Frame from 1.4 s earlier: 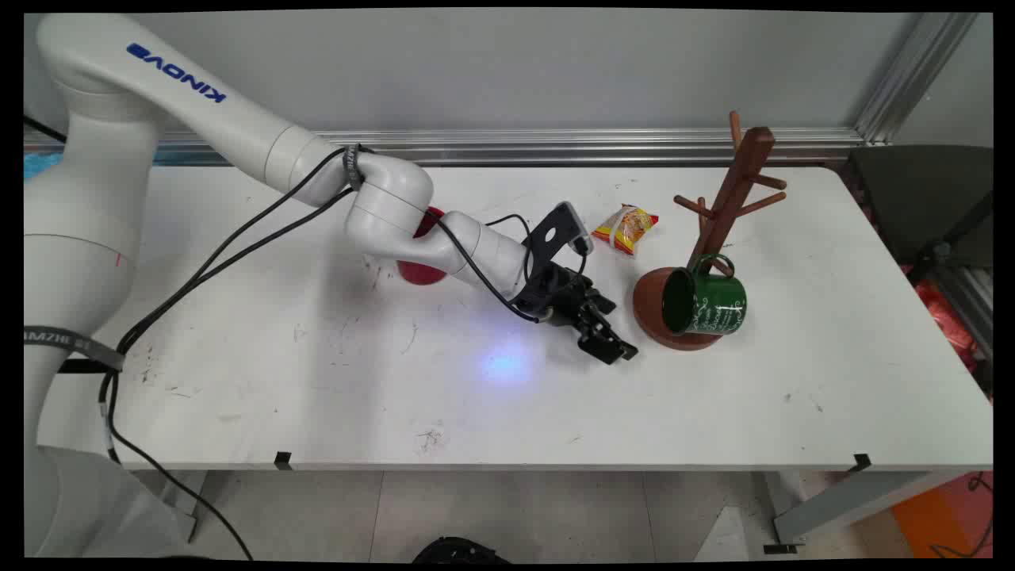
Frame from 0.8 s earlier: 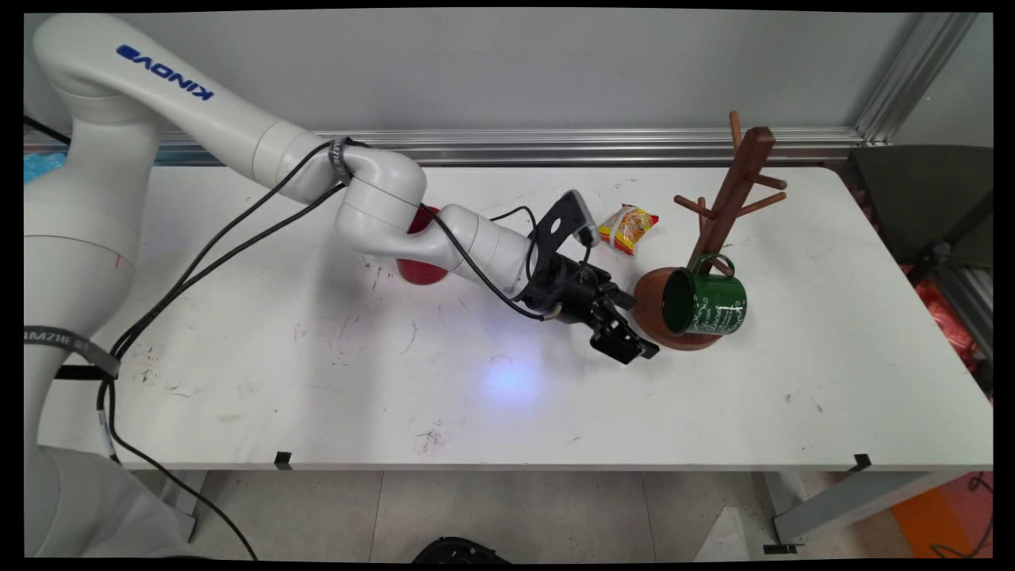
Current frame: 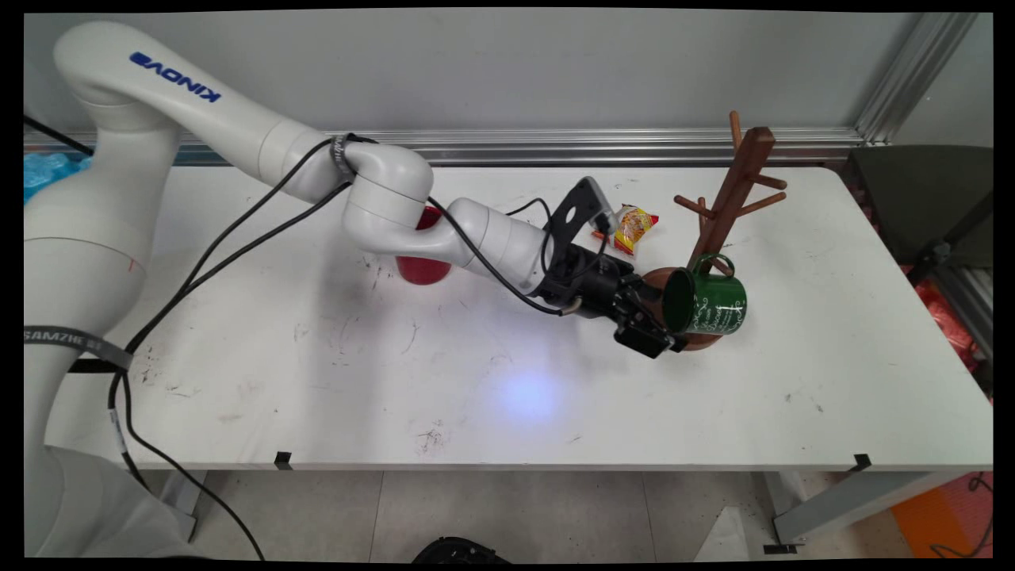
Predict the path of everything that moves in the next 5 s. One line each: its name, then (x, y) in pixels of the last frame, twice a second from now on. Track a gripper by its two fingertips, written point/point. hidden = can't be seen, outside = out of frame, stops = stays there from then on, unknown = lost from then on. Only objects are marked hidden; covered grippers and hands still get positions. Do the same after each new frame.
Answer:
green mug: (706, 300) (706, 300) (706, 300) (707, 300) (705, 299) (704, 300) (700, 306) (704, 312) (678, 314) (603, 307) (504, 274)
robot gripper: (684, 344)/(669, 301) (706, 343)/(690, 303) (721, 336)/(705, 305) (716, 326)/(708, 311) (711, 324)/(706, 314) (708, 325)/(703, 316) (702, 333)/(697, 324) (704, 341)/(699, 331) (675, 342)/(672, 333) (599, 337)/(597, 327) (498, 300)/(500, 292)

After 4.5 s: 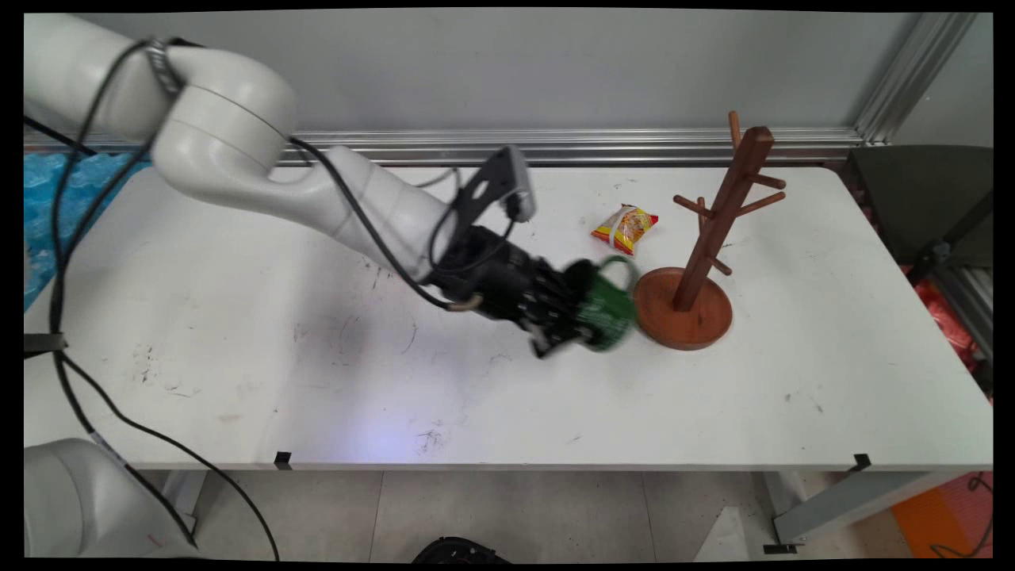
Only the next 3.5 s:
green mug: (598, 306) (503, 274) (479, 266) (435, 274) (411, 295) (416, 304) (420, 314) (423, 320)
robot gripper: (593, 336)/(592, 327) (496, 299)/(498, 291) (471, 292)/(473, 284) (425, 303)/(429, 295) (399, 323)/(403, 317) (403, 332)/(408, 325) (408, 340)/(413, 333) (411, 346)/(416, 338)

